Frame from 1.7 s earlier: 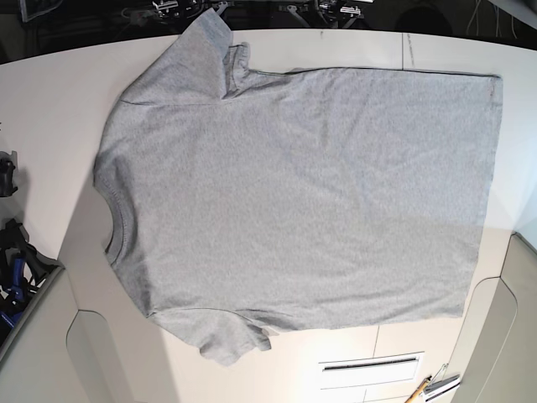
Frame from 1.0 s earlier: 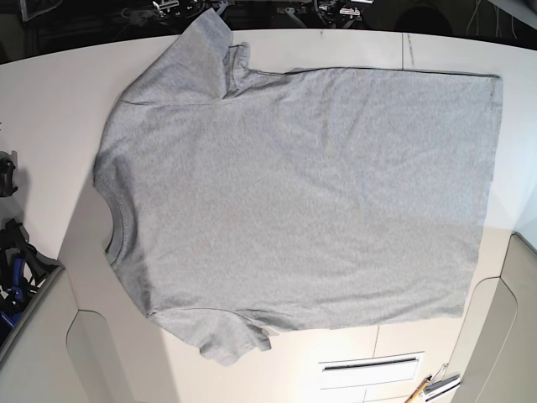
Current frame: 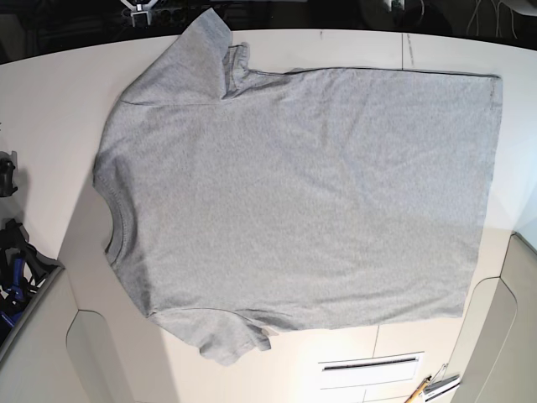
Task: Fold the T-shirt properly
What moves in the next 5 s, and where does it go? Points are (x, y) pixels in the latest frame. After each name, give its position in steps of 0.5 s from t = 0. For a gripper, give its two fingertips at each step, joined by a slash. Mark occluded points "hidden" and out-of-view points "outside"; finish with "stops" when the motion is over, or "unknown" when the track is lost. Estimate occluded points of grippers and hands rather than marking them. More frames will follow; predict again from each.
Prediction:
robot's left gripper: outside outside (444, 9)/(444, 9) (505, 43)/(501, 44) (507, 61)/(500, 63) (508, 63)/(502, 64) (508, 66)/(502, 68) (512, 76)/(506, 78) (521, 105)/(512, 108) (520, 89)/(512, 94) (498, 88)/(492, 94)
robot's right gripper: (151, 3)/(151, 3) outside (139, 35)/(139, 35) (126, 104)/(115, 99) (79, 101)/(73, 93) (96, 104)/(91, 96) (130, 110)/(124, 102) (133, 105)/(132, 104) (135, 106)/(135, 105) stops

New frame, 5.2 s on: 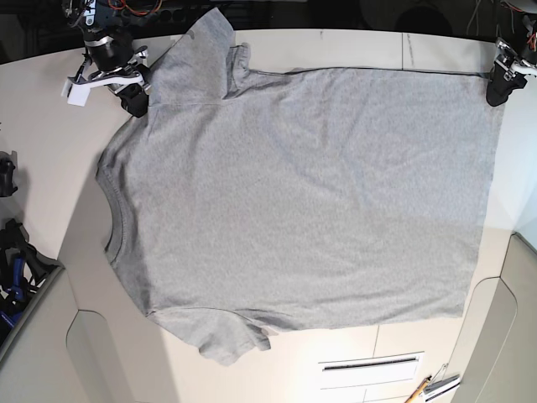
grey T-shirt: (292, 195) (292, 189) (291, 184) (290, 171) (290, 159) (289, 164) (287, 181) (285, 196) stops
robot's left gripper: (494, 97)/(488, 102) (490, 97)/(489, 98) (484, 94)/(484, 94) (486, 70)/(486, 71) (494, 51)/(494, 52) (501, 94)/(501, 95) (513, 147)/(512, 147) (509, 156)/(508, 157) (486, 156)/(485, 156) (494, 155)/(482, 157) (523, 162)/(511, 165)
robot's right gripper: (136, 109)/(135, 109) (136, 108)/(135, 108) (132, 87)/(132, 86) (118, 58)/(117, 57) (115, 45)/(114, 45) (103, 90)/(102, 89) (100, 136)/(99, 136) (101, 162)/(100, 162) (100, 161)/(99, 161) (102, 168)/(84, 163) (72, 188)/(54, 183)

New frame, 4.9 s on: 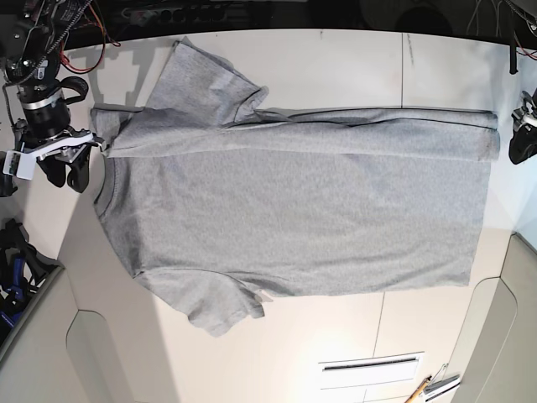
robot's right gripper: (73, 188)/(55, 182) (78, 166)/(58, 162) (115, 86)/(98, 80) (153, 79)/(139, 73) (188, 73)/(184, 72) (215, 142)/(214, 142) (234, 209)/(233, 210) (233, 215)/(205, 223) (208, 221)/(207, 221) (158, 167)/(158, 167) (159, 142)/(158, 142)

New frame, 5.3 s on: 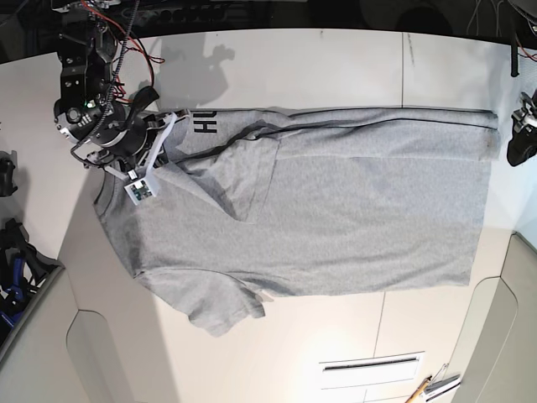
grey T-shirt: (286, 203) (287, 204) (287, 205) (288, 206) (288, 206) (288, 203) (286, 190) (281, 178) (279, 175) (280, 173) (284, 165)
robot's left gripper: (520, 162)/(509, 165) (518, 161)/(507, 164) (519, 162)/(508, 165) (485, 158)/(485, 158) (467, 158)/(466, 158) (457, 140)/(457, 140) (466, 109)/(465, 109) (481, 84)/(480, 84) (468, 125)/(467, 125) (454, 118)/(453, 118) (449, 85)/(448, 84)
robot's right gripper: (157, 165)/(157, 165) (141, 194)/(140, 194) (139, 228)/(139, 228) (164, 209)/(163, 209) (105, 173)/(105, 173) (117, 149)/(116, 149) (106, 121)/(106, 121) (108, 89)/(107, 89) (107, 91)/(107, 91) (105, 92)/(105, 92) (105, 96)/(104, 96)

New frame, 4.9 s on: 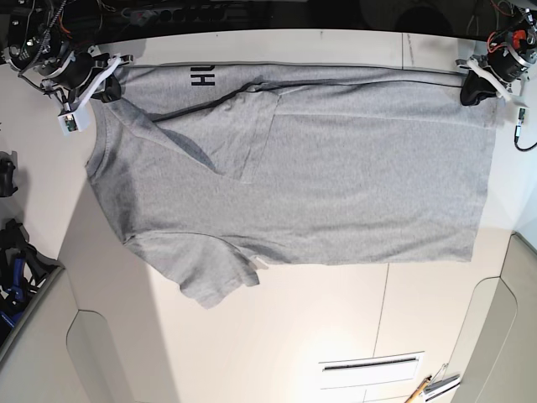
grey T-shirt: (284, 165) (283, 162) (284, 151) (286, 142) (284, 140) stops
robot's left gripper: (452, 87)/(452, 87) (426, 78)/(425, 77) (435, 55)/(434, 55) (450, 50)/(449, 50) (449, 68)/(448, 68) (452, 81)/(445, 78) (455, 107)/(446, 104) (465, 136)/(443, 128) (466, 138)/(444, 131) (485, 157)/(464, 153) (510, 208)/(497, 215)
robot's right gripper: (105, 93)/(105, 93) (102, 107)/(102, 107) (105, 84)/(105, 84) (90, 73)/(90, 73) (92, 76)/(91, 76) (81, 107)/(80, 107) (71, 178)/(60, 179) (76, 220)/(54, 217) (132, 224)/(113, 223) (136, 215)/(134, 215) (136, 214)/(134, 214)

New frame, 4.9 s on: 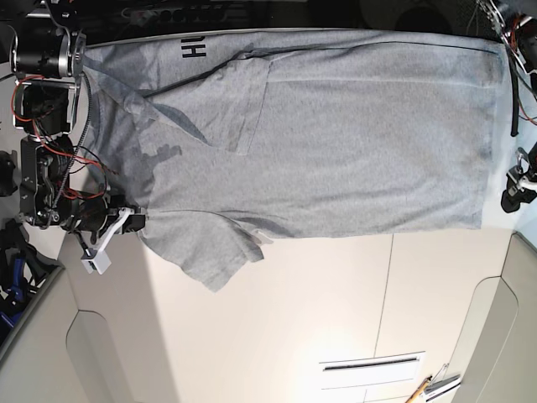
grey T-shirt: (282, 138) (282, 138) (282, 138) (282, 135) (284, 123) (283, 107) (279, 94) stops
robot's left gripper: (512, 204)/(499, 211) (489, 216)/(478, 226) (474, 220)/(463, 231) (468, 228)/(467, 228) (488, 223)/(488, 223) (507, 160)/(506, 160) (505, 136)/(504, 137) (510, 138)/(501, 141) stops
robot's right gripper: (136, 214)/(134, 214) (136, 214)/(135, 214) (136, 214)/(135, 214) (136, 217)/(134, 218) (119, 225)/(117, 226) (107, 172)/(105, 172) (96, 127)/(94, 128) (100, 139)/(83, 144) (97, 196)/(79, 200) (162, 186)/(143, 190) (170, 183)/(169, 183)

